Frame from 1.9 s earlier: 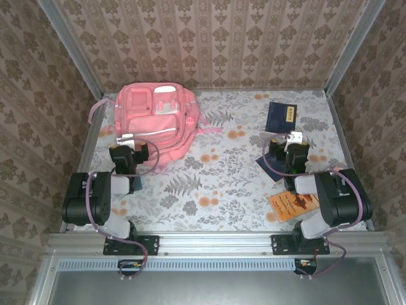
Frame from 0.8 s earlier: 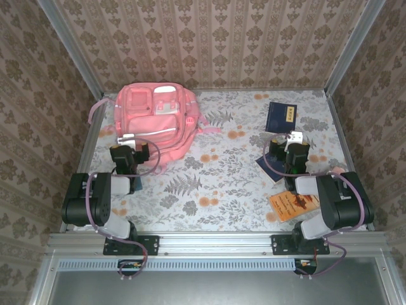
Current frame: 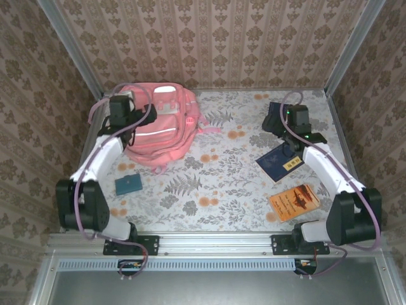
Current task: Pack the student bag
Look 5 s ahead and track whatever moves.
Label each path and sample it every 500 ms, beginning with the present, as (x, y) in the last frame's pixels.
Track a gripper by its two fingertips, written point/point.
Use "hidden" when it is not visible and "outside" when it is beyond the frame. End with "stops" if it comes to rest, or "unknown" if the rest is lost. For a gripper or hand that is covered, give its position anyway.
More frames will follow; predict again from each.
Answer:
pink backpack: (157, 123) (157, 123) (176, 134) (186, 144) (197, 154) (193, 151) (191, 149) (191, 149) (191, 149) (190, 148) (187, 143)
robot's left gripper: (129, 115)/(150, 109) (167, 121)/(180, 117) (192, 137)/(204, 135) (209, 151)/(221, 151) (201, 151)/(210, 151) (189, 152)/(197, 150) (196, 146)/(209, 147) (211, 147)/(219, 149) (211, 149)/(214, 150) (206, 140)/(206, 140) (194, 129)/(194, 129)
robot's right gripper: (268, 122)/(289, 131) (247, 136)/(265, 145) (244, 139)/(263, 149) (247, 143)/(267, 151) (234, 154)/(247, 159) (222, 144)/(232, 148) (240, 137)/(256, 145) (248, 146)/(265, 153) (250, 146)/(266, 153) (238, 151)/(252, 152) (226, 152)/(233, 149)

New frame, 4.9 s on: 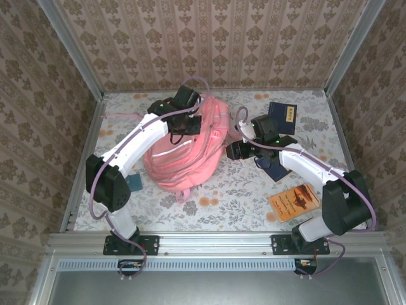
robot's left gripper: (194, 129)/(194, 129) (194, 129)/(194, 129) (193, 128)/(193, 128) (193, 127)/(193, 127) (193, 126)/(193, 126) (193, 127)/(193, 127) (192, 124)/(192, 124) (188, 123)/(188, 123) stops
robot's right gripper: (226, 152)/(235, 149) (221, 148)/(228, 145) (219, 154)/(226, 150) (222, 153)/(225, 151) (221, 152)/(224, 150) (221, 161)/(221, 161) (222, 155)/(229, 153) (217, 152)/(221, 149) (216, 159)/(221, 155) (212, 159)/(215, 156) (214, 161)/(214, 161)

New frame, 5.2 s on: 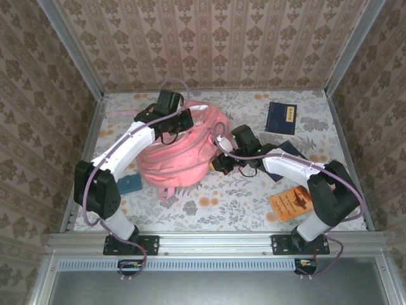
pink backpack: (181, 144) (180, 147) (183, 152) (181, 150) (178, 145) (174, 140) (172, 136) stops
robot's left gripper: (189, 122)/(189, 122) (196, 120)/(196, 120) (195, 120)/(195, 120) (173, 139)/(184, 136) (169, 146)/(182, 142) (169, 154)/(183, 151) (181, 166)/(190, 163) (179, 161)/(186, 159) (180, 157)/(184, 155) stops
robot's right gripper: (211, 165)/(211, 165) (193, 179)/(194, 179) (215, 155)/(226, 157) (204, 165)/(213, 173) (200, 171)/(205, 175) (195, 155)/(195, 155) (187, 138)/(187, 138) stops

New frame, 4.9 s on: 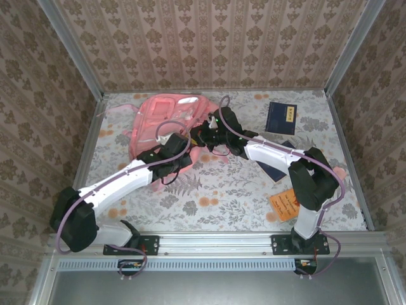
pink backpack: (171, 134) (171, 134) (184, 131) (191, 131) (194, 131) (195, 131) (199, 131) (205, 131) (207, 131) (206, 131) (203, 130)
robot's left gripper: (181, 158)/(184, 157) (182, 160)/(182, 160) (175, 163)/(175, 163) (186, 161)/(186, 161) (199, 163)/(199, 163) (193, 162)/(193, 162) (180, 162)/(180, 162) (204, 161)/(204, 161) (209, 163)/(209, 163) (202, 164)/(202, 164) (179, 158)/(179, 158)
robot's right gripper: (187, 136)/(187, 136) (192, 139)/(192, 139) (216, 135)/(216, 135) (217, 141)/(225, 150) (216, 150)/(222, 157) (223, 150)/(223, 150) (226, 142)/(232, 146) (231, 144)/(239, 154) (222, 155)/(228, 164) (225, 158)/(225, 158) (221, 155)/(221, 155)

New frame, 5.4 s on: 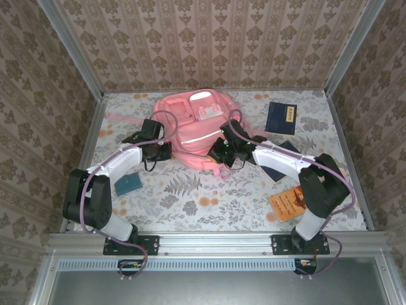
navy book with yellow label: (282, 161) (282, 161) (282, 161) (266, 172) (250, 182) (243, 186) (242, 185) (241, 184) (241, 184) (244, 181) (242, 160)
robot's left gripper: (167, 154)/(167, 154) (138, 148)/(153, 142) (133, 149)/(154, 140) (140, 154)/(160, 146) (151, 155)/(170, 149) (186, 163)/(203, 159) (224, 171)/(233, 172) (228, 176)/(232, 176) (229, 175)/(233, 176) (228, 174)/(234, 175) (205, 145)/(224, 144)
robot's right gripper: (210, 156)/(210, 156) (210, 143)/(224, 153) (261, 142)/(277, 151) (257, 152)/(272, 158) (230, 178)/(242, 182) (250, 165)/(263, 171) (253, 180)/(265, 184) (252, 183)/(259, 186) (253, 181)/(257, 183) (257, 178)/(257, 178) (257, 154)/(257, 154)

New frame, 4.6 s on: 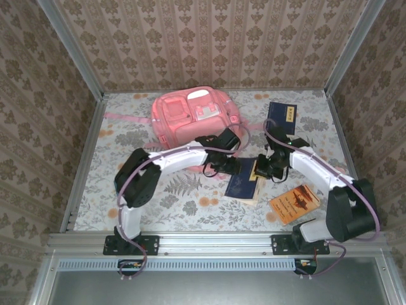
navy book with yellow label: (245, 180) (241, 155) (223, 147) (217, 140) (205, 123) (204, 122) (203, 122) (232, 128) (255, 150) (261, 154) (261, 154)
robot's left gripper: (227, 170)/(235, 171) (200, 146)/(219, 143) (209, 143)/(220, 138) (211, 136)/(212, 136) (195, 117)/(196, 116) (189, 113)/(190, 112) (188, 114)/(188, 113) (185, 134)/(201, 124) (200, 135)/(218, 142) (207, 139)/(218, 149) (206, 136)/(216, 149)
robot's right gripper: (258, 175)/(258, 175) (253, 151)/(253, 151) (238, 142)/(238, 142) (236, 136)/(242, 141) (219, 136)/(228, 150) (206, 120)/(209, 136) (210, 122)/(211, 127) (242, 134)/(243, 134) (263, 152)/(265, 153) (269, 156)/(271, 157) (269, 156)/(271, 157)

